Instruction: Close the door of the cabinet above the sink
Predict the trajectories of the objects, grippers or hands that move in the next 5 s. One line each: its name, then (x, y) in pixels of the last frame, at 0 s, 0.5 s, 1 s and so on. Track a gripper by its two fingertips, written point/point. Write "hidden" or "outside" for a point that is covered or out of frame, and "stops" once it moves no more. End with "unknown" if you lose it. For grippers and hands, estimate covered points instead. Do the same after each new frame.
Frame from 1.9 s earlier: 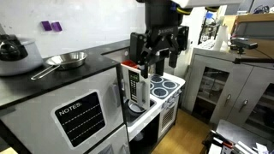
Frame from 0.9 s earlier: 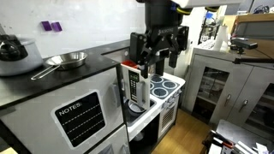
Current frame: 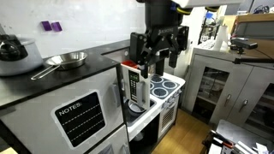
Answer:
black robot gripper: (145, 77)/(172, 67) (145, 77)/(172, 67) (145, 77)/(172, 67) (145, 77)/(172, 67) (145, 76)/(172, 66) (143, 70)/(170, 60) (133, 58)/(161, 50) (118, 62)/(141, 55) (113, 69)/(125, 64) (113, 75)/(117, 73) (118, 86)/(120, 84)

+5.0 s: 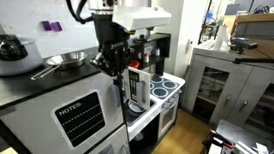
toy microwave door: (130, 83) (130, 83) (131, 81) (132, 78) (134, 74) (134, 71) (133, 69) (133, 68) (132, 67) (131, 66) (130, 65)
black robot gripper: (118, 86)/(120, 84) (128, 91)/(131, 89) (135, 88)/(137, 87) (140, 83)/(142, 82) (144, 76)/(147, 75) (146, 72)/(149, 71) (146, 68)/(149, 67) (145, 66)/(147, 65) (142, 65)/(145, 65) (139, 65)/(142, 65) (137, 64)/(140, 64)

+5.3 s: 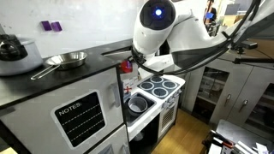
black robot gripper: (136, 64)/(139, 64) (137, 63)/(139, 63) (135, 61)/(138, 61) (133, 60)/(135, 60) (132, 60)/(135, 60) (125, 67)/(128, 68) (124, 74)/(126, 75) (133, 78)/(137, 78) (148, 79)/(159, 77) (161, 80)/(180, 75) (167, 80)/(187, 75)

